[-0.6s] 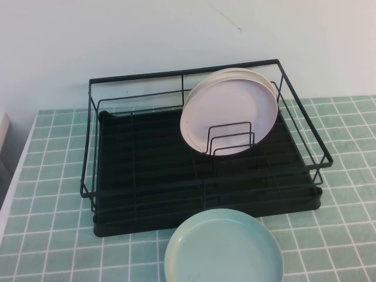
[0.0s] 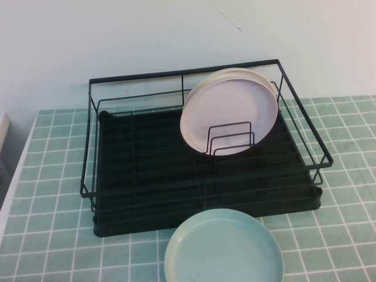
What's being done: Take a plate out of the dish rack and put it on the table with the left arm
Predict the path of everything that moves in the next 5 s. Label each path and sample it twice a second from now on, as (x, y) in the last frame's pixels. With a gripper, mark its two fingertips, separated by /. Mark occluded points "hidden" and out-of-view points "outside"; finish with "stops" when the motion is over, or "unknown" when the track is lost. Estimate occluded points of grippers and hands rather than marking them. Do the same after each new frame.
pink plate: (229, 117) (229, 117) (229, 117) (229, 117) (229, 117) (229, 117) (229, 117) (231, 116) (233, 116) (236, 110) (248, 105)
robot's left gripper: outside outside outside outside outside outside (92, 69)/(92, 69) (177, 112)/(177, 112) (188, 75)/(207, 87) (206, 102)/(216, 108) (206, 46)/(207, 47)

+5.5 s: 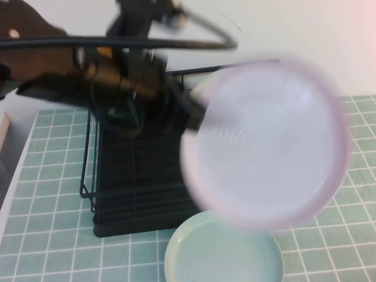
pink plate: (266, 145) (212, 243) (222, 260) stops
robot's left gripper: (202, 119)/(203, 120) (159, 225)/(160, 225) (171, 218)/(188, 222) (173, 170)/(175, 171) (90, 239)/(90, 239) outside (11, 257)/(11, 257) outside outside outside outside

